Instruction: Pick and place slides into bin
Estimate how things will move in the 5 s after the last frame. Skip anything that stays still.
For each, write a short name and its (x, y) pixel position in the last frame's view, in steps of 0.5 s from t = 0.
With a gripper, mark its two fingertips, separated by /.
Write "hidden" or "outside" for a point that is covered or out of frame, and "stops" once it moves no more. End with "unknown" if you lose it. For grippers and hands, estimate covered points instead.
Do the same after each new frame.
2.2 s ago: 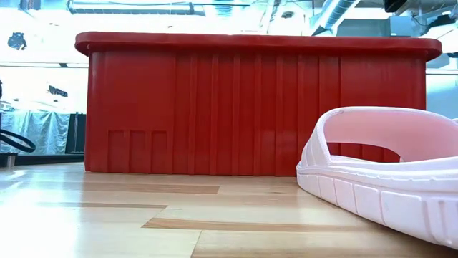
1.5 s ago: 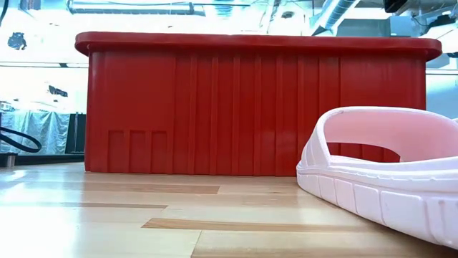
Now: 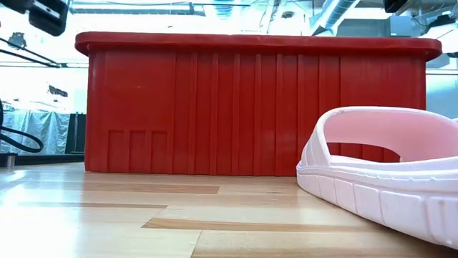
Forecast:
pink slide sandal: (392, 172) (392, 172) (392, 172) (392, 172) (392, 172) (392, 172) (392, 172) (392, 172) (393, 171) (375, 145) (329, 85)
left gripper: outside (60, 0)/(62, 1) (62, 14)/(64, 16) (59, 22)/(62, 25) stops
right gripper: outside outside outside outside (371, 22)/(376, 21) (383, 45)/(394, 39) (399, 73)/(416, 62) (409, 105)/(430, 102) (400, 127)/(415, 133) (394, 139)/(402, 144) outside

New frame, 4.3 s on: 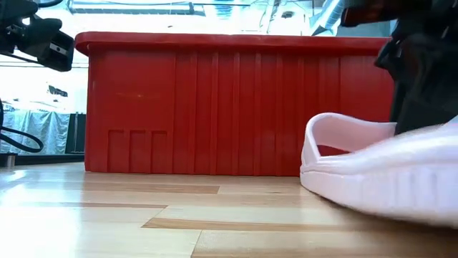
pink slide sandal: (394, 169) (348, 109) (302, 49) (268, 3) (287, 15) (305, 27) hidden hidden hidden hidden hidden
right gripper: (394, 139)/(402, 144) outside outside outside outside (293, 17)/(298, 21) (294, 36)/(298, 40) (295, 68)/(299, 71) (298, 93)/(303, 96) (309, 115)/(313, 118) (315, 126)/(319, 129)

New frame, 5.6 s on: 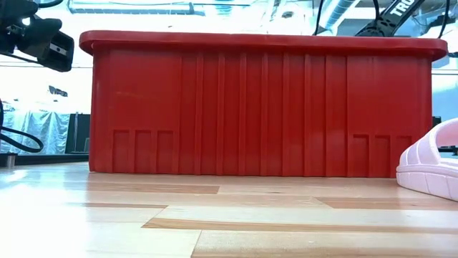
right gripper: (311, 125)/(322, 128) (301, 101)/(313, 103) (299, 60)/(310, 59) outside outside outside outside outside outside outside outside

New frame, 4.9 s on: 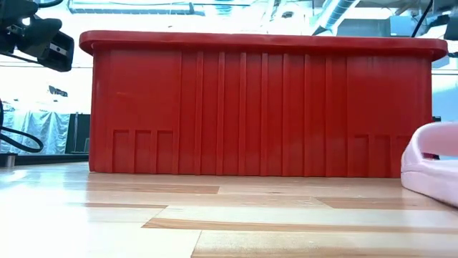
pink slide sandal: (439, 166) hidden (417, 23) hidden hidden (247, 27) hidden hidden hidden hidden hidden
right gripper: outside outside outside outside outside (260, 20)/(266, 22) (257, 65)/(262, 68) (263, 93)/(268, 95) (270, 116)/(276, 119) (276, 126)/(281, 129) (273, 126)/(283, 128)

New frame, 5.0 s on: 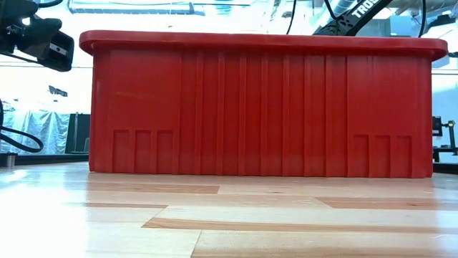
right gripper: (273, 126)/(283, 128) (271, 115)/(282, 116) (270, 70)/(280, 70) (266, 31)/(272, 29) outside outside outside outside outside outside outside

